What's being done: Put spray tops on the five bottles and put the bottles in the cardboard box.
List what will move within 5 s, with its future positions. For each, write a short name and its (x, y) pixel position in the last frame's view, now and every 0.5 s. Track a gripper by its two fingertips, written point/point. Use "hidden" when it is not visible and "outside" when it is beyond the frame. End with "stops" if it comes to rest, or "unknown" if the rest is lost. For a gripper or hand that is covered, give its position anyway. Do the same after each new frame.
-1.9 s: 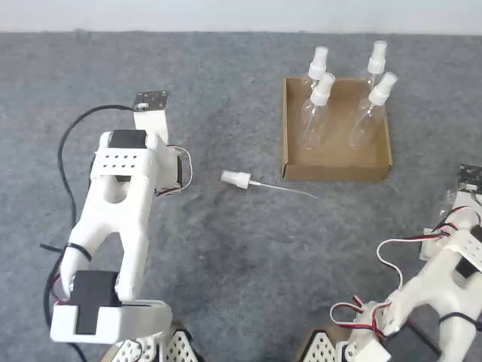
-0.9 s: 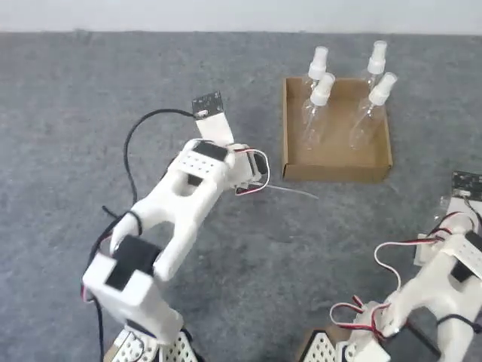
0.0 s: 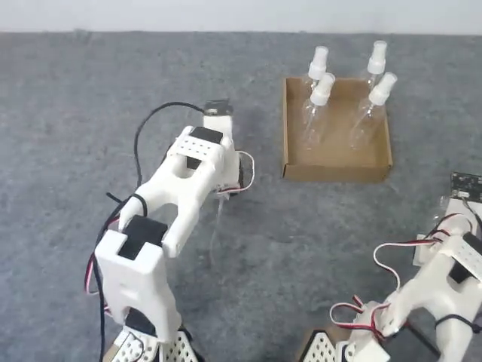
white spray top with dip tube: (221, 200) (205, 216) (189, 231) (201, 245) (207, 247) (199, 238) (194, 236) (189, 236) (185, 237) (185, 237) (179, 226)
clear plastic bottle: (447, 218) (445, 218) (442, 219) (437, 219) (432, 221) (432, 221) hidden hidden hidden hidden hidden
left gripper: (218, 183)/(229, 184) (206, 196)/(217, 198) (194, 208)/(205, 212) (203, 222)/(214, 228) (208, 221)/(220, 226) (204, 215)/(215, 221) (199, 213)/(210, 218) (194, 212)/(206, 217) (190, 211)/(202, 216) (190, 211)/(202, 216) (181, 200)/(194, 204)
right gripper: (428, 228)/(458, 233) (426, 229)/(457, 232) (425, 230)/(455, 231) (422, 231)/(453, 230) (420, 233)/(451, 229) (419, 233)/(450, 229) (419, 230)/(449, 225) (419, 227)/(448, 220) (417, 223)/(445, 214) (415, 202)/(443, 196) (392, 187)/(420, 181)

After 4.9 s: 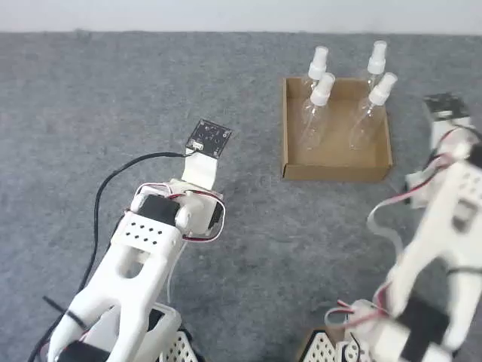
white spray top with dip tube: (185, 237) (152, 181) (128, 133) (146, 118) (166, 110) (196, 131) (209, 157) (213, 165) (216, 170) (217, 171) (220, 175)
clear plastic bottle: hidden hidden (240, 194) (227, 204) (217, 212) (218, 215) (219, 215) (226, 207) (230, 203) stops
left gripper: (190, 211)/(202, 216) (146, 154)/(164, 155) (114, 105)/(136, 103) (129, 86)/(152, 83) (149, 76)/(171, 72) (184, 100)/(206, 100) (199, 132)/(219, 133) (183, 135)/(210, 137) (167, 133)/(199, 135) (175, 124)/(204, 129) (189, 135)/(212, 140)
right gripper: (413, 185)/(441, 181) (309, 194)/(336, 180) (224, 203)/(248, 180) (208, 209)/(232, 183) (196, 214)/(219, 187) (197, 216)/(219, 189) (197, 216)/(220, 189) (206, 207)/(232, 183) (210, 200)/(239, 179) stops

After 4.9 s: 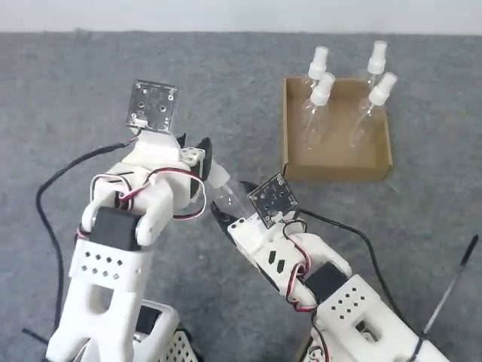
white spray top with dip tube: (219, 174) (222, 176) (219, 173) (225, 162) (240, 105) (217, 106) (228, 130) (276, 121) (337, 91) (346, 94) (342, 103)
clear plastic bottle: (233, 204) (233, 205) (232, 202) (237, 192) (252, 139) (232, 139) (236, 160) (277, 149) (332, 120) (340, 124) (337, 132)
left gripper: (185, 134)/(209, 137) (204, 142)/(227, 149) (190, 134)/(214, 139) (183, 144)/(209, 151) (189, 171)/(222, 182) (199, 172)/(246, 197) (201, 172)/(251, 204) (201, 171)/(236, 194) (200, 170)/(210, 176) (202, 169)/(206, 171) (202, 169)/(206, 171)
right gripper: (212, 201)/(240, 181) (212, 201)/(240, 181) (212, 199)/(240, 178) (216, 187)/(246, 168) (227, 132)/(263, 119) (210, 137)/(244, 122) (211, 155)/(247, 138) (253, 139)/(290, 128) (313, 107)/(347, 104) (322, 105)/(355, 104) (320, 113)/(352, 112)

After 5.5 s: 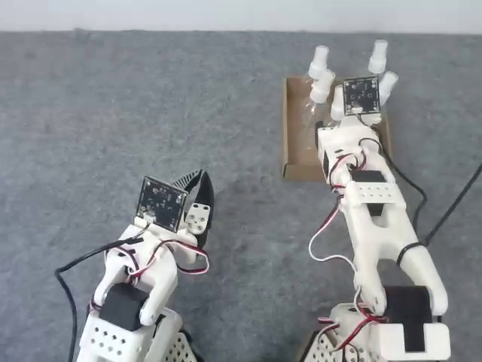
white spray top with dip tube: (338, 112) (338, 112) (341, 115) hidden hidden hidden (386, 120) (405, 145) (416, 149) stops
clear plastic bottle: (335, 139) (335, 140) (336, 142) (337, 143) (338, 144) (340, 145) (348, 143) (350, 148) stops
right gripper: (318, 121)/(350, 120) (317, 121)/(350, 120) (319, 126)/(352, 124) (320, 128)/(353, 126) (321, 130)/(355, 127) (321, 131)/(357, 128) (321, 127)/(361, 125) (320, 125)/(365, 122) (338, 131)/(376, 140) (341, 138)/(370, 160) (338, 137)/(365, 161)

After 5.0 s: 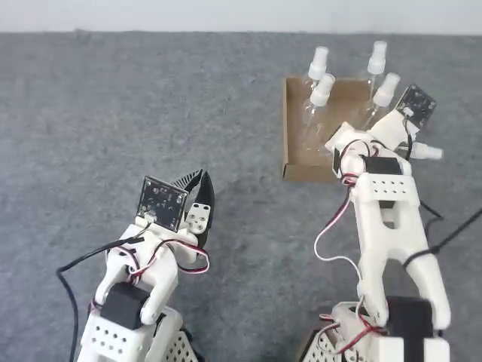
left gripper: (202, 169)/(206, 171) (202, 169)/(206, 171) (202, 169)/(206, 172) (203, 170)/(206, 172) (203, 170)/(206, 172) (203, 170)/(206, 172) (203, 170)/(206, 172) (203, 170)/(206, 172) (203, 173)/(207, 175) (204, 184)/(208, 185) (200, 183)/(203, 185)
right gripper: (338, 137)/(365, 161) (338, 134)/(365, 161) (339, 132)/(365, 161) (339, 129)/(365, 161) (338, 129)/(364, 160) (341, 133)/(364, 161) (348, 135)/(369, 160) (354, 130)/(376, 158) (354, 127)/(376, 157) (335, 132)/(357, 158) (322, 132)/(344, 156)

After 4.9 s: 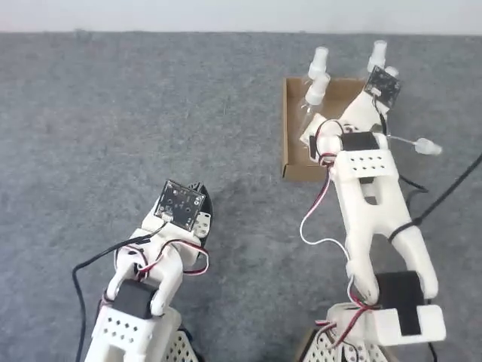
white spray top with dip tube: (416, 143) (416, 143) (416, 141) (417, 141) (417, 142) (417, 141) (418, 140) (418, 140) (427, 137) (435, 138) hidden
clear plastic bottle: (345, 147) (345, 147) (344, 146) (344, 146) (345, 147) (345, 147) (348, 146) (348, 146) (361, 142) (371, 139) (392, 157)
right gripper: (319, 132)/(341, 155) (335, 130)/(357, 158) (336, 133)/(354, 158) (338, 133)/(354, 158) (340, 134)/(354, 158) (342, 134)/(355, 158) (346, 133)/(358, 157) (346, 133)/(358, 157) (361, 128)/(372, 152) (372, 125)/(383, 149) (392, 143)/(403, 167)

